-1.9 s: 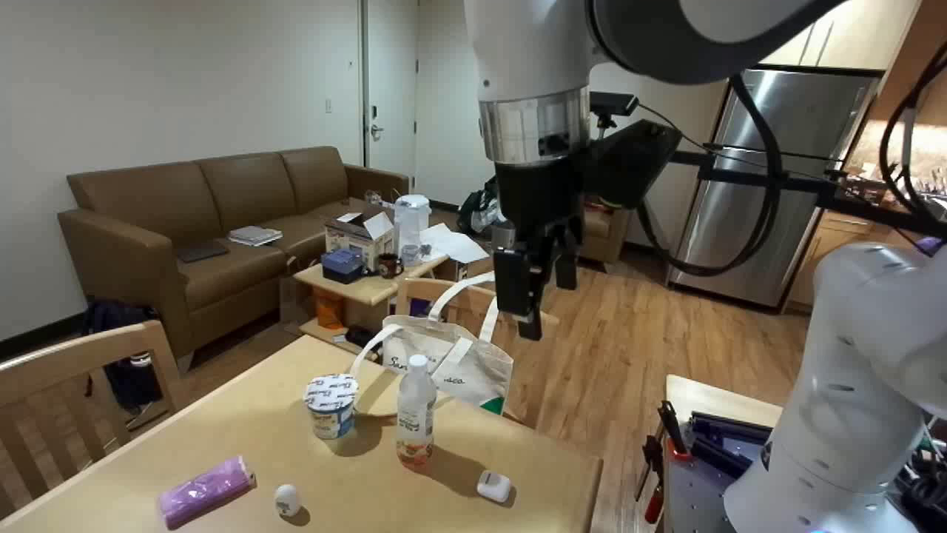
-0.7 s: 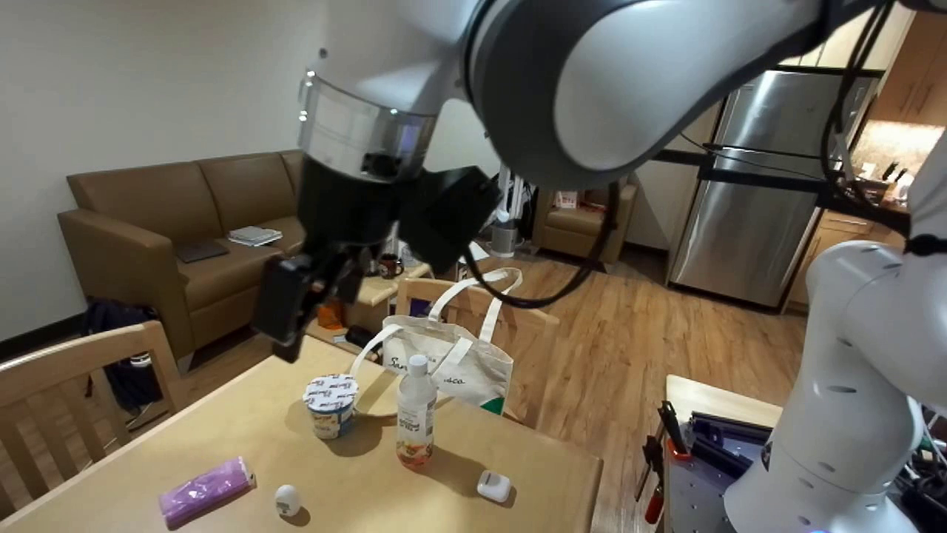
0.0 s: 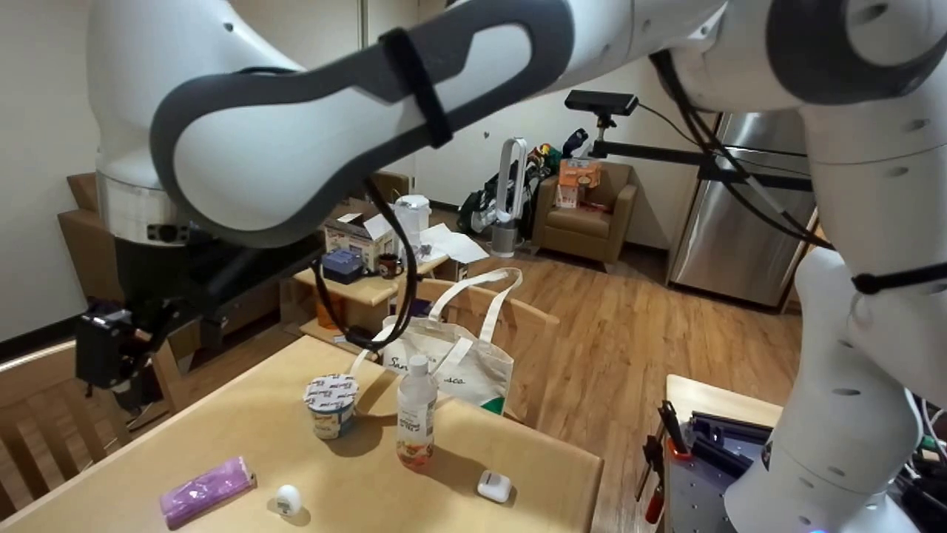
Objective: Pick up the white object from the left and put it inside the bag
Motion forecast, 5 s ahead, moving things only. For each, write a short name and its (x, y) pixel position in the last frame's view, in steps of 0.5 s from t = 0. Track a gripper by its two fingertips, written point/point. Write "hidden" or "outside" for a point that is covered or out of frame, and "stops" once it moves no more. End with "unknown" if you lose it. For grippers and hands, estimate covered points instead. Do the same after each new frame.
small white egg-shaped object: (287, 500) (287, 500) (287, 500) (287, 500) (287, 500) (287, 500) (287, 500) (287, 500) (288, 499) (292, 488) (280, 460)
gripper: (209, 348)/(134, 399) (233, 385)/(166, 430) (239, 386)/(171, 428) (267, 424)/(209, 471) (301, 449)/(249, 495) (304, 468)/(251, 514) (300, 467)/(250, 511) (298, 467)/(260, 515) (307, 484)/(284, 518) (302, 490)/(292, 504) (289, 463)/(278, 475)

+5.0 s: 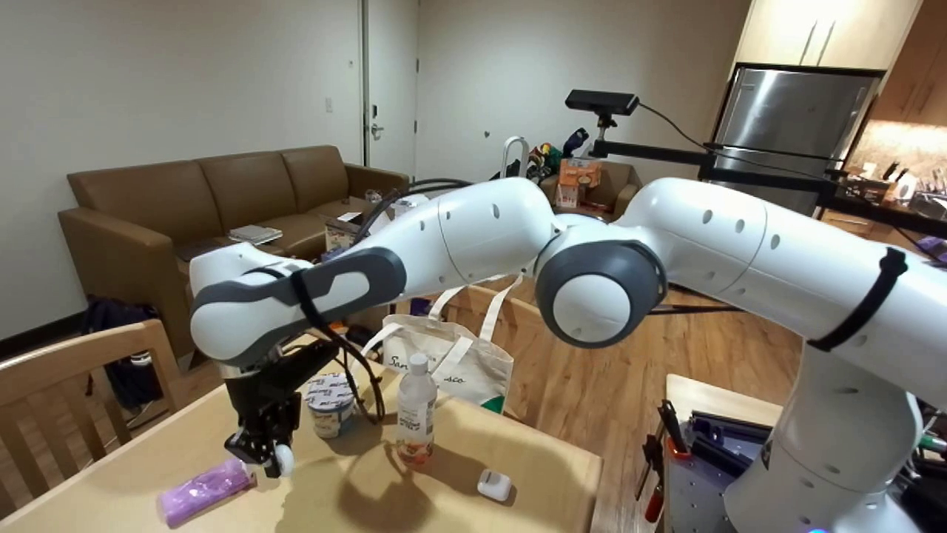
small white egg-shaped object: (280, 460) (292, 360) (331, 288) (342, 283) (367, 300) (394, 306) (413, 314) (397, 299) (380, 285) (366, 271) (373, 281)
gripper: (289, 463)/(278, 475) (297, 370)/(285, 375) (338, 274)/(327, 274) (345, 290)/(334, 291) (372, 299)/(361, 301) (409, 325)/(398, 328) (420, 322)/(410, 322) (419, 328)/(408, 328) (405, 330)/(394, 329) (370, 274)/(360, 271) (380, 286)/(370, 284)

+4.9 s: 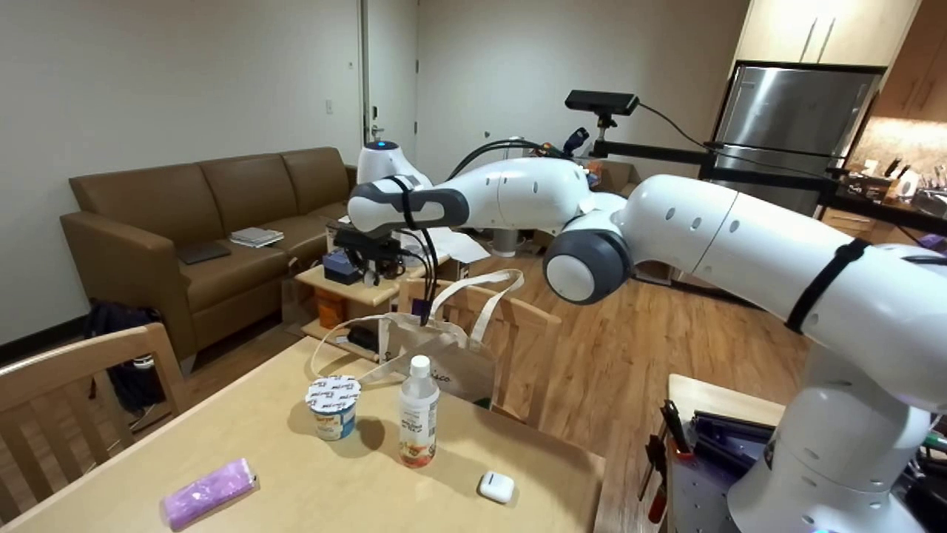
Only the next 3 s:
small white egg-shaped object: (370, 278) (394, 301) (403, 312) (411, 322) (419, 332) hidden hidden
gripper: (376, 283)/(367, 281) (403, 303)/(394, 301) (426, 321)/(418, 321) (437, 322)/(429, 321) (432, 336)/(412, 336) (432, 315)/(399, 315) (410, 280)/(374, 284)

